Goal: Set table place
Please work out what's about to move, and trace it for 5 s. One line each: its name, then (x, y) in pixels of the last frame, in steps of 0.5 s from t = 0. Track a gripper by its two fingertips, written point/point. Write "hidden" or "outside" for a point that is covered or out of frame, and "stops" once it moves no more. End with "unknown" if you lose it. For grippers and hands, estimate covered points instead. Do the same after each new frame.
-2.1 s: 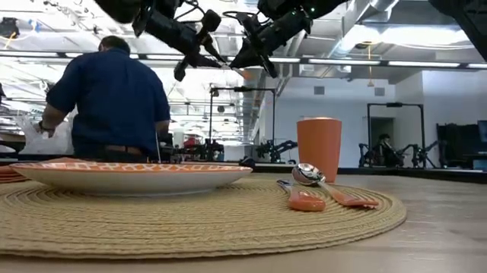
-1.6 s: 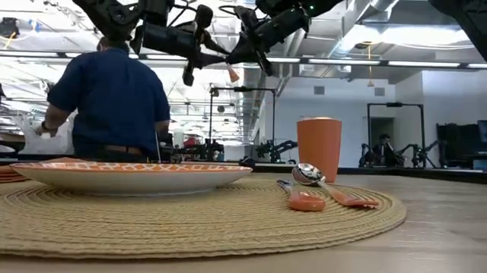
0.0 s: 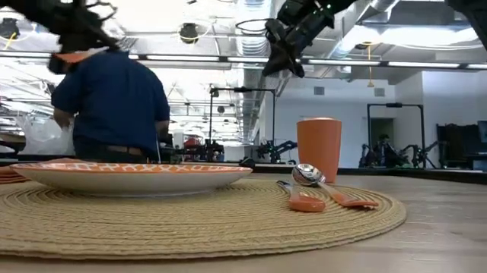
fork with orange handle: (82, 55) (61, 55) (50, 86) (46, 111) (35, 135) (33, 145) (37, 156) (41, 165) stops
left gripper: (119, 48)/(115, 49) (91, 56)/(86, 59) (74, 89)/(68, 92) (71, 116)/(65, 119) (49, 141)/(42, 143) (48, 153)/(41, 155) (42, 162)/(30, 163) (48, 149)/(35, 149) (119, 71)/(110, 75) (124, 56)/(118, 61) (125, 52)/(122, 57)
right gripper: (262, 74)/(266, 76) (274, 58)/(278, 60) (275, 53)/(279, 56) (275, 54)/(279, 56) (275, 54)/(279, 56) (275, 54)/(279, 56) (275, 54)/(279, 56) (278, 56)/(282, 58) (291, 80)/(295, 82) (321, 60)/(323, 63) (347, 39)/(349, 43)

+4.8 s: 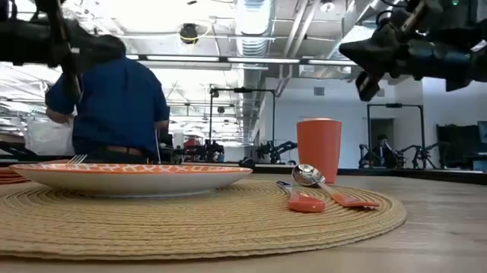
left gripper: (125, 48)/(122, 53) (125, 58)/(122, 63) (125, 66)/(122, 71) (125, 63)/(122, 68) (125, 59)/(122, 65) (124, 55)/(121, 60) (118, 47)/(116, 51) (115, 44)/(112, 48) (111, 42)/(109, 46) stops
right gripper: (339, 47)/(340, 51) (360, 27)/(362, 30) outside outside outside (380, 63)/(382, 67) (388, 62)/(390, 66) stops

